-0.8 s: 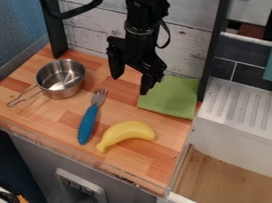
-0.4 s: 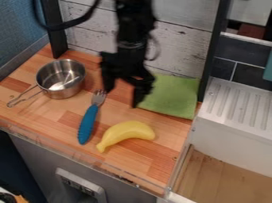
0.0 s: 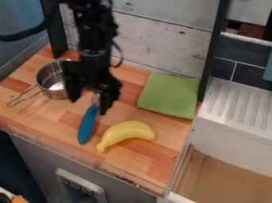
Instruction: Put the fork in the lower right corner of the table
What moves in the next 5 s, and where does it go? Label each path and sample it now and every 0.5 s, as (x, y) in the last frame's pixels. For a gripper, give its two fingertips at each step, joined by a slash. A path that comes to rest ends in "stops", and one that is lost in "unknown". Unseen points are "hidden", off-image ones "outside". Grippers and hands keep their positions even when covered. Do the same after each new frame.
fork with blue handle: (91, 117) (91, 117) (91, 117) (80, 119) (71, 108) (86, 123) (109, 160) (123, 179) (123, 159) (119, 131) (106, 112)
yellow toy banana: (126, 134) (127, 134) (127, 134) (127, 134) (127, 134) (127, 134) (127, 134) (127, 134) hidden (119, 120) (109, 116)
black robot gripper: (73, 102)/(102, 115) (75, 119)/(103, 130) (79, 122)/(100, 128) (71, 124)/(86, 128) (60, 114)/(78, 117) (74, 129)/(94, 133) (97, 168)/(117, 174) (111, 188)/(131, 197) (111, 166)/(130, 173) (108, 138)/(126, 142) (95, 121)/(112, 124)

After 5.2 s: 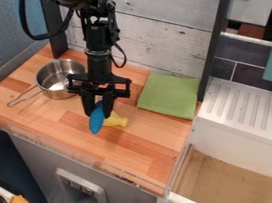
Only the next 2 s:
fork with blue handle: (99, 106) (93, 105) (86, 103) (93, 116) (110, 138)
yellow toy banana: (104, 114) (100, 110) (95, 106) (93, 104) (92, 104)
black robot gripper: (90, 116)/(106, 118) (82, 114)/(100, 116) (75, 112)/(94, 115) (82, 124)/(100, 128) (98, 145)/(116, 150)

